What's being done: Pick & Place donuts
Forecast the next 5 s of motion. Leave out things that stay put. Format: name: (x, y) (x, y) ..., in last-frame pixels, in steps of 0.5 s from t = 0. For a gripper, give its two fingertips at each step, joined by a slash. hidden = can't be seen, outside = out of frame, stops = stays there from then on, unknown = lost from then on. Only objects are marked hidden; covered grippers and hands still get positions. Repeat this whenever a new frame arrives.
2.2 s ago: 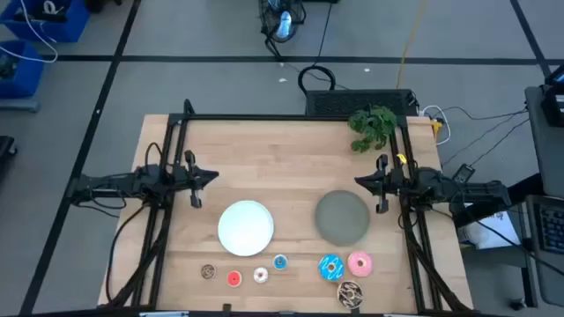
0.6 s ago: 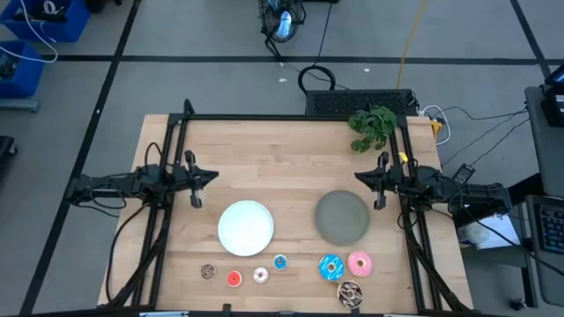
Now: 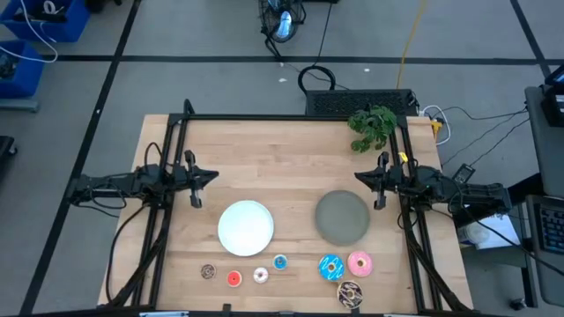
robot's left gripper: (220, 172)/(220, 173) (220, 172)/(220, 173) (219, 172)/(220, 173) (219, 172)/(220, 173) (218, 170)/(218, 171) (215, 168)/(215, 169) (228, 177)/(228, 178) (207, 214)/(208, 214) (208, 258)/(209, 260) (212, 271)/(214, 284) (205, 263)/(208, 283)

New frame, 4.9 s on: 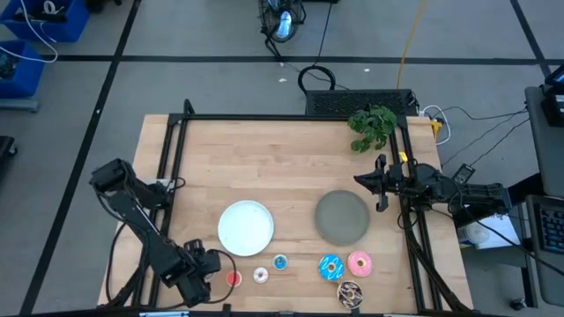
robot's left gripper: (207, 264)/(209, 285) (208, 263)/(208, 284) (209, 262)/(209, 283) (209, 264)/(209, 280) (210, 266)/(210, 277) (216, 241)/(217, 252) (221, 230)/(221, 241) (221, 230)/(221, 241) (235, 216)/(236, 226) (249, 205)/(249, 215) (249, 207)/(249, 217)

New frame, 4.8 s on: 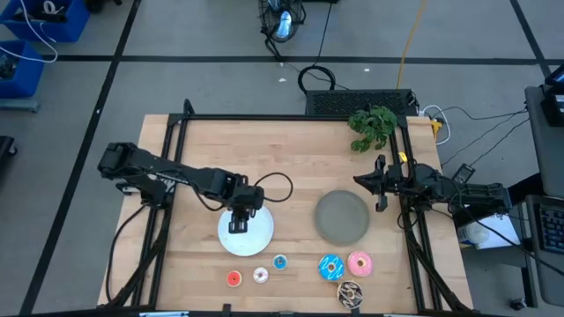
robot's left gripper: (250, 205)/(249, 215) (248, 211)/(248, 220) (249, 214)/(247, 225) (249, 208)/(246, 225) (252, 225)/(250, 236) (242, 242)/(242, 242) (238, 264)/(238, 265) (238, 267)/(237, 268) (239, 271)/(239, 272) (237, 273)/(236, 277) (239, 269)/(238, 286)

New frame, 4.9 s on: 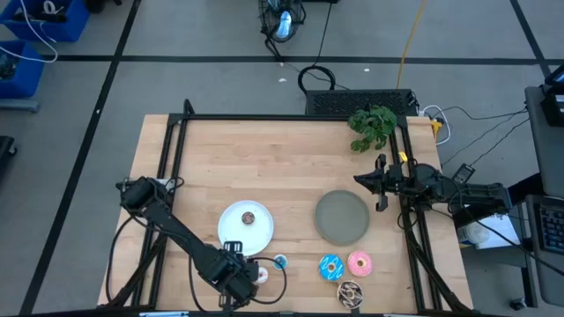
robot's left gripper: (238, 268)/(237, 285) (236, 269)/(235, 286) (238, 271)/(236, 289) (238, 271)/(237, 289) (239, 272)/(237, 290) (238, 276)/(236, 289) (239, 281)/(238, 288) (230, 254)/(231, 263) (230, 248)/(230, 256) (227, 233)/(228, 241) (246, 212)/(246, 219)

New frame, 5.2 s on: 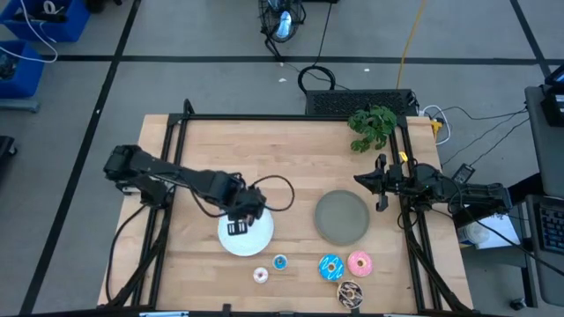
robot's left gripper: (242, 204)/(243, 211) (233, 224)/(234, 231) (236, 224)/(237, 231) (236, 228)/(236, 240) (236, 224)/(236, 244) (248, 228)/(248, 246) (242, 241)/(242, 241) (252, 248)/(252, 248) (264, 262)/(264, 263) (265, 266)/(265, 266) (273, 270)/(271, 274)

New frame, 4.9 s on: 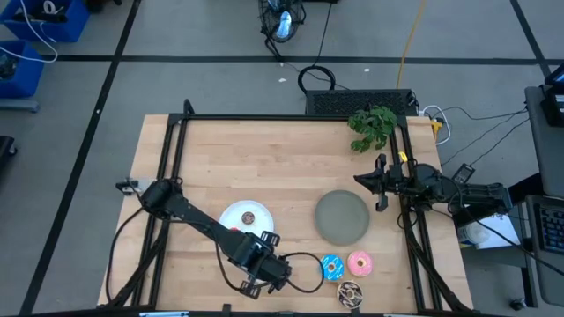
robot's left gripper: (269, 267)/(268, 270) (270, 277)/(270, 277) (268, 270)/(264, 279) (265, 271)/(258, 288) (267, 267)/(259, 286) (267, 270)/(260, 286) (264, 272)/(261, 280) (265, 260)/(262, 272) (263, 248)/(260, 258) (267, 219)/(265, 229) (262, 222)/(261, 230)

